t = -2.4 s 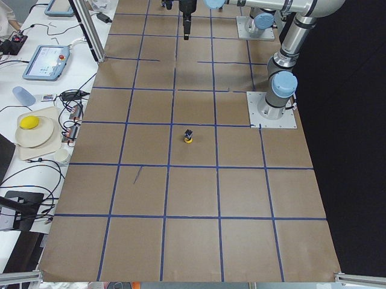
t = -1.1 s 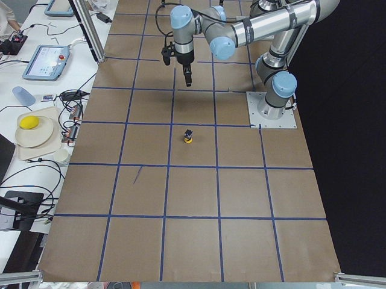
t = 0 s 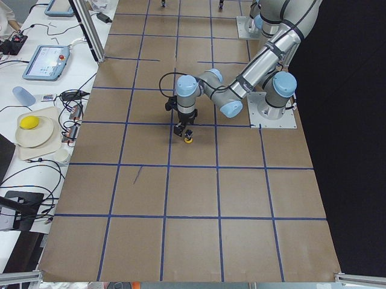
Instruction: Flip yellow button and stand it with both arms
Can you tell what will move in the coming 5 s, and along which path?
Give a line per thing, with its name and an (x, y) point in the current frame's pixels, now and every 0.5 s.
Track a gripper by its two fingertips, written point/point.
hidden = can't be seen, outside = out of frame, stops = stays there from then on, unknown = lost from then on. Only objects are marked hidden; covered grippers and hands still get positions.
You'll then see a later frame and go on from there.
yellow push button with black body: (188, 136) (188, 136) (188, 133) (188, 123) (188, 106) (189, 76) (191, 45) (191, 24) (191, 12) (191, 2) hidden
robot's left gripper: (181, 135)/(191, 124) (183, 137)/(192, 128) (185, 138)/(193, 130) (186, 133)/(190, 129) (189, 106)/(192, 100) (192, 80)/(192, 73) (193, 51)/(193, 44) (195, 25)/(196, 18) (195, 13)/(196, 7) (191, 10)/(192, 4) (192, 3)/outside

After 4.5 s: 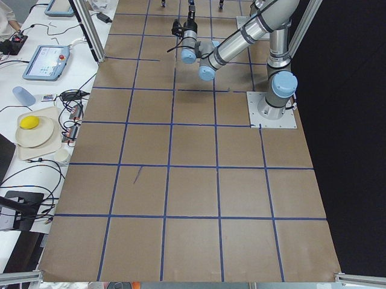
robot's left gripper: (191, 9)/(192, 4) (192, 3)/outside (193, 3)/outside (192, 3)/outside (192, 3)/outside (190, 6)/outside (177, 5)/outside (170, 5)/outside (176, 20)/(173, 2) (181, 32)/(179, 17) (186, 40)/(186, 28)

